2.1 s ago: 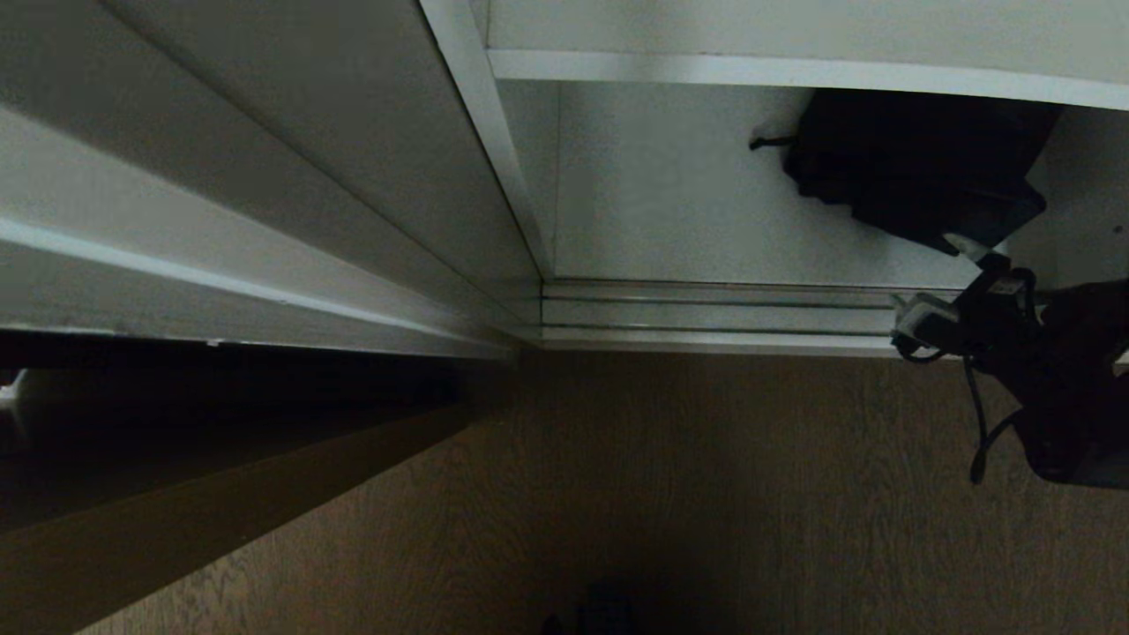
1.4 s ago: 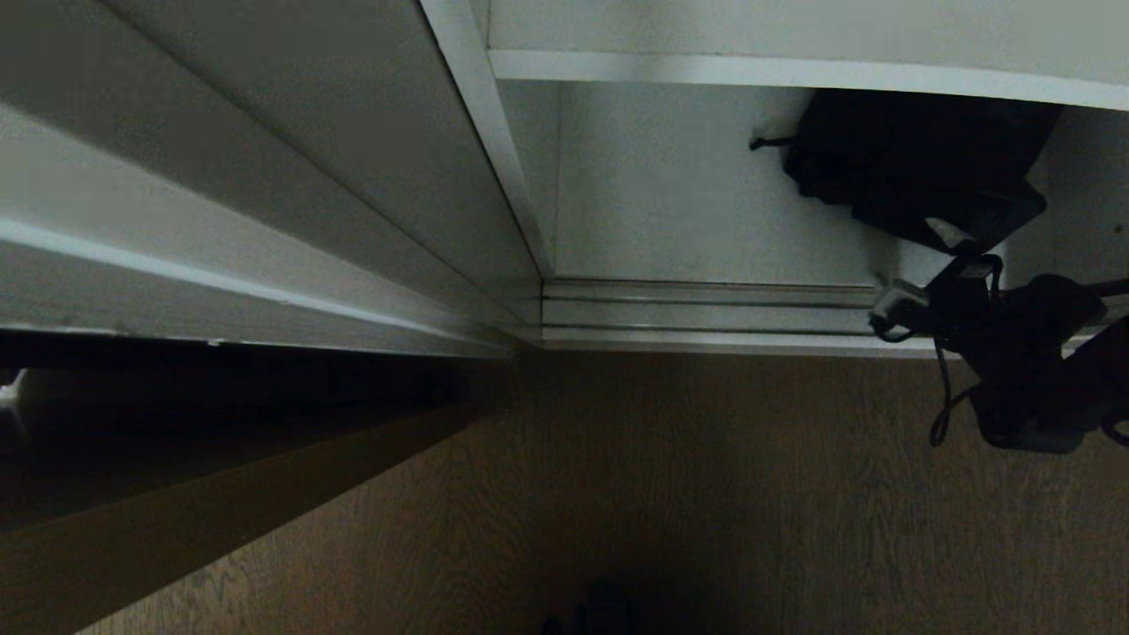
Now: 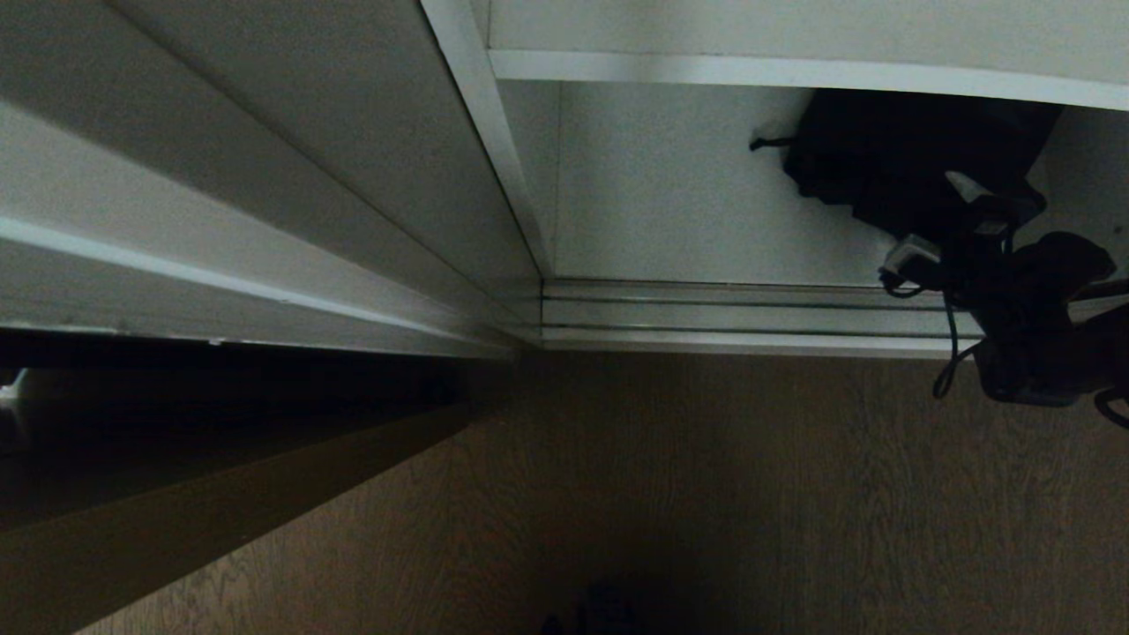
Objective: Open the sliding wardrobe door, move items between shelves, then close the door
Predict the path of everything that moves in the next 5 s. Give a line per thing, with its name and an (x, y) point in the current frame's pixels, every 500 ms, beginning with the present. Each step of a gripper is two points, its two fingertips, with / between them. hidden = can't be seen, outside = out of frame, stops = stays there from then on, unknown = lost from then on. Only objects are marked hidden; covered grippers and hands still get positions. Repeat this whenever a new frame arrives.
black backpack with straps: (923, 148) (923, 148) (923, 148) (923, 148) (924, 145) (941, 150) (959, 165) (973, 201) (986, 239) (1002, 292) (1027, 400)
robot's right gripper: (893, 238)/(950, 184) (898, 218)/(955, 164) (904, 228)/(951, 181) (915, 214)/(923, 206) (934, 201)/(941, 195) (959, 207)/(966, 200) (999, 205)/(1007, 197) (1036, 231)/(1045, 222) (1091, 250)/(1102, 240) outside outside

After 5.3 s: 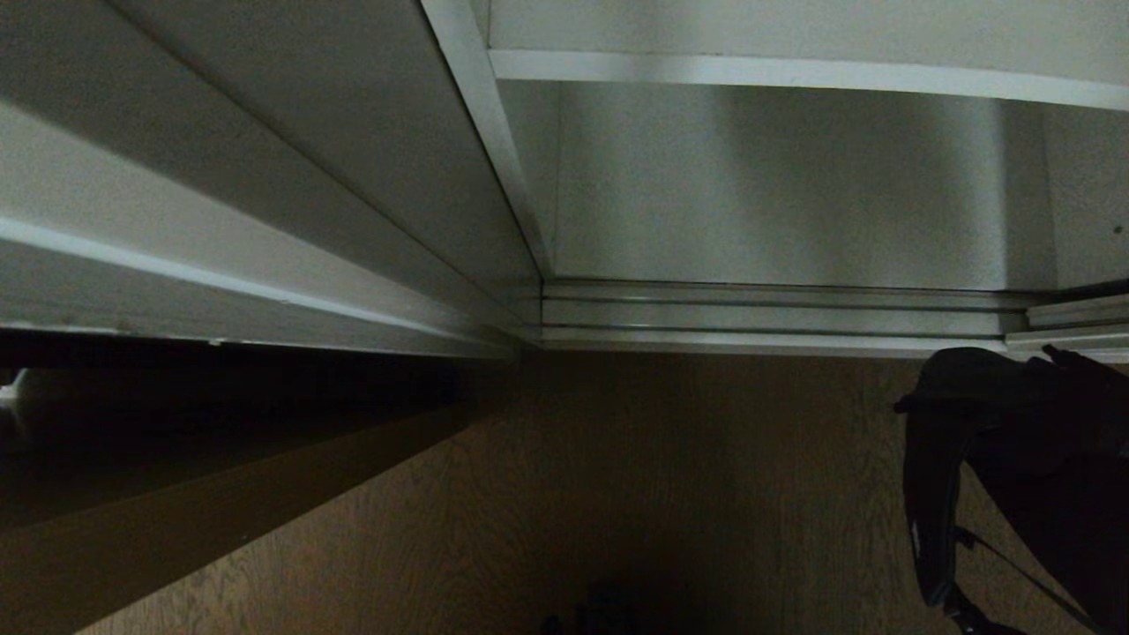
black backpack with straps: (1044, 473) (1077, 450) (1104, 480) hidden hidden hidden hidden hidden hidden hidden hidden

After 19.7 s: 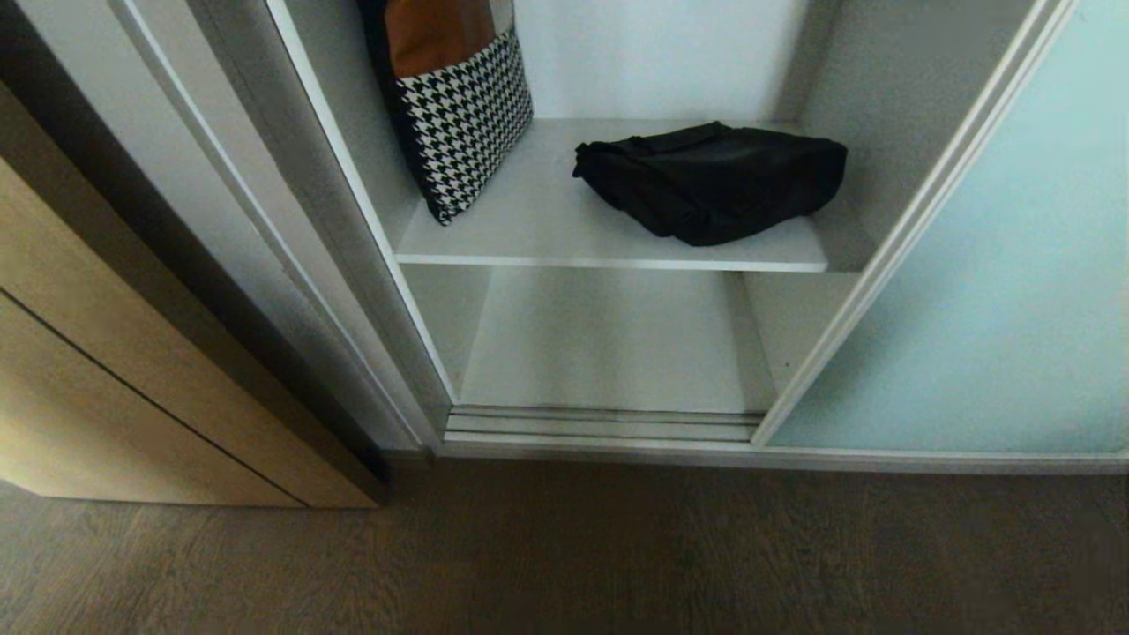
robot's right gripper: outside outside outside outside outside outside outside (1081, 129)/(1081, 131) (1055, 132)/(1055, 134) (1022, 148)/(1022, 150) (999, 149)/(999, 150)

